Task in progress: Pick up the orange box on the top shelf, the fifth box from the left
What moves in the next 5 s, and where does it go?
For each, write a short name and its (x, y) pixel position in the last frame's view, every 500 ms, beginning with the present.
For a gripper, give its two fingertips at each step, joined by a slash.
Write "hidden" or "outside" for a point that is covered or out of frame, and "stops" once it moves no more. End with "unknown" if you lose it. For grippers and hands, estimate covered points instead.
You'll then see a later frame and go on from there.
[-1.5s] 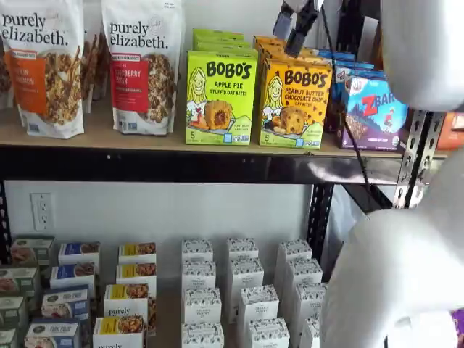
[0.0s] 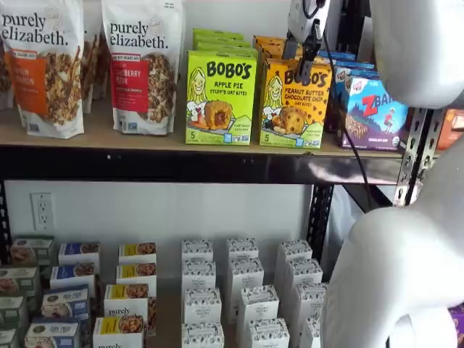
orange Bobo's peanut butter chocolate chip box: (294, 103) (294, 103) (294, 103) (294, 103) (294, 103) (294, 103) (296, 101) (300, 99) (309, 97) (323, 96) (337, 94)
robot gripper: (302, 81)/(287, 62) (301, 86)/(288, 66) (300, 91)/(288, 70) (299, 96)/(289, 75) (298, 95)/(290, 77) (299, 92)/(294, 80) (300, 90)/(295, 81) (304, 88)/(299, 79) (313, 86)/(308, 77) (329, 84)/(323, 75) (346, 81)/(338, 72)

